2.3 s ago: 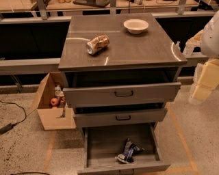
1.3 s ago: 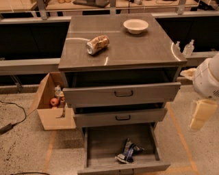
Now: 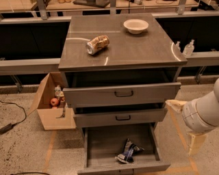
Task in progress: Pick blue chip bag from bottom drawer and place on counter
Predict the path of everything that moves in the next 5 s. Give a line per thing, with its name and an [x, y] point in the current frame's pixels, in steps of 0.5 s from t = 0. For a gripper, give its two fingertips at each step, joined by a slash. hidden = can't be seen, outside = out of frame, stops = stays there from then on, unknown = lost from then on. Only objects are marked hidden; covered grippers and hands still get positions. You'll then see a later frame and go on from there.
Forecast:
white gripper with yellow fingers: [166, 102]/[190, 154] [156, 105]/[180, 152] [146, 109]/[169, 149] [134, 114]/[160, 145] [126, 122]/[154, 146] [122, 129]/[152, 148] [119, 134]/[147, 151] [117, 141]/[146, 156] [117, 146]/[145, 159] [117, 143]/[144, 155] [116, 144]/[140, 156]

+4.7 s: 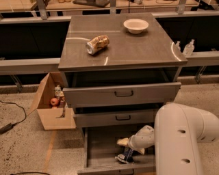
blue chip bag: [129, 152] [129, 152] [128, 151] [129, 151] [132, 150] [141, 146] [146, 144] [145, 142] [147, 138] [150, 131] [152, 120]
white gripper with yellow fingers: [117, 143]/[143, 154] [115, 145]/[138, 156] [117, 150]/[131, 158] [120, 152]/[128, 156] [126, 151]/[130, 154] [135, 147]/[139, 150] [141, 144]/[145, 148] [141, 142]/[144, 146] [143, 139]/[146, 142] [145, 131]/[149, 135] [147, 120]/[151, 124]

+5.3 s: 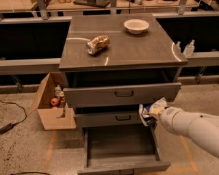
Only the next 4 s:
blue chip bag: [153, 112] [167, 95] [172, 72] [171, 52] [162, 41] [153, 30] [145, 29] [147, 33] [149, 37]
white gripper with yellow fingers: [149, 113]/[152, 117] [161, 97]/[164, 101] [165, 77]/[168, 80] [162, 58]/[165, 61] [153, 48]/[156, 51] [144, 37]/[147, 40] [138, 35]/[141, 38] [135, 33]/[143, 41] [133, 31]/[144, 44]

